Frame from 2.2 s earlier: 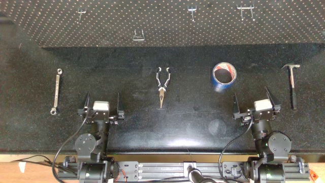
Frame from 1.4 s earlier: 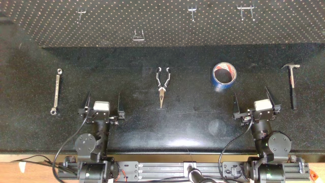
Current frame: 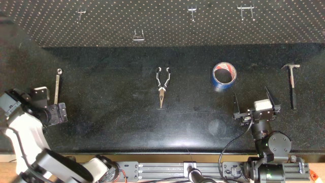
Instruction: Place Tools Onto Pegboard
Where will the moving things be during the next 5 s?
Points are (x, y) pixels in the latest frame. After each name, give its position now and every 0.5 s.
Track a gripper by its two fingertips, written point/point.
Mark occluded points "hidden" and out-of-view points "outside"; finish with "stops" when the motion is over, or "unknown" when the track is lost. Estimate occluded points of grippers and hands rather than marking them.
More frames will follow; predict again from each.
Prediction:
silver box wrench: (56, 91) (56, 91) (56, 91) (56, 91) (60, 83) (70, 66) (79, 50) (84, 39) stops
robot's left gripper: (40, 118)/(65, 112) (42, 95)/(65, 92) (44, 87)/(67, 84) (58, 86)/(59, 86) (59, 71)/(59, 71) (70, 67)/(71, 67) (89, 46)/(89, 46) (84, 43)/(84, 43) stops

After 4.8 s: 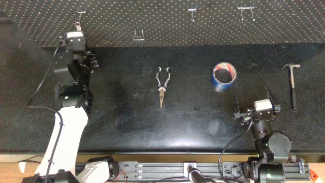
silver box wrench: (85, 40) (85, 38) (85, 37) (90, 28) stops
robot's left gripper: (84, 43)/(85, 43) (84, 40)/(84, 40) (84, 40)/(85, 40) (75, 39)/(92, 38) (69, 55)/(98, 52) (118, 92)/(142, 89) (149, 83)/(173, 85) (146, 74)/(170, 74) (148, 75)/(172, 74) (152, 79)/(175, 78) (153, 78)/(175, 77)

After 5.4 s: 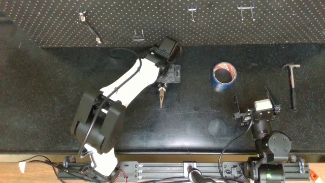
black and white needle-nose pliers: (162, 86) (162, 86) (162, 86) (160, 87) (145, 70) (129, 41) (129, 30) (133, 33) (136, 34) stops
robot's left gripper: (152, 78)/(175, 77) (155, 77)/(172, 77) (157, 77)/(170, 77) (157, 77)/(169, 77) (136, 87)/(148, 85) (121, 26)/(136, 25) (121, 20)/(136, 19) (123, 23)/(138, 22) (124, 28)/(146, 28) (111, 45)/(138, 47) (89, 83)/(115, 81)

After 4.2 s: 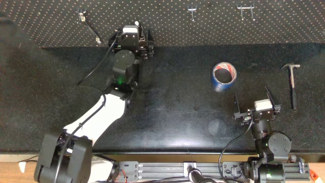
blue tape roll: (223, 76) (223, 76) (223, 76) (223, 76) (223, 76) (223, 76) (223, 76) (224, 75) (221, 66) (198, 26) (194, 28)
robot's left gripper: (122, 31)/(149, 32) (94, 61)/(121, 61) (93, 92)/(118, 90) (91, 94)/(118, 93) (96, 93)/(122, 94) stops
robot's right gripper: (235, 92)/(264, 86) (235, 92)/(264, 86) (235, 92)/(264, 86) (235, 92)/(264, 86) (235, 92)/(264, 86) (228, 80)/(253, 80) (206, 76)/(230, 77) (206, 79)/(226, 77) (213, 56)/(214, 56) (181, 28)/(182, 28) (179, 28)/(180, 28)

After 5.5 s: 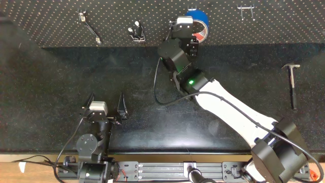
blue tape roll: (195, 26) (192, 19) stops
small claw hammer: (292, 85) (292, 85) (292, 85) hidden hidden (292, 85) (289, 78) (261, 42) (250, 35) (247, 33) (244, 21)
robot's right gripper: (181, 25)/(182, 25) (169, 24)/(194, 26) (189, 48)/(217, 46) (275, 84)/(304, 87) (285, 97)/(310, 98) (285, 96)/(308, 96) (296, 96)/(297, 96) (267, 44)/(268, 44) (249, 46)/(250, 45) (240, 47)/(257, 43) (230, 68)/(257, 59)

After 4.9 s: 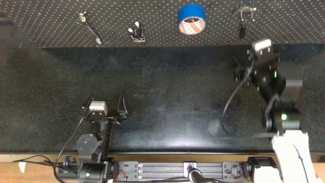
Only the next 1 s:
robot's right gripper: (232, 57)/(258, 49) (236, 86)/(260, 83) (235, 91)/(260, 87)

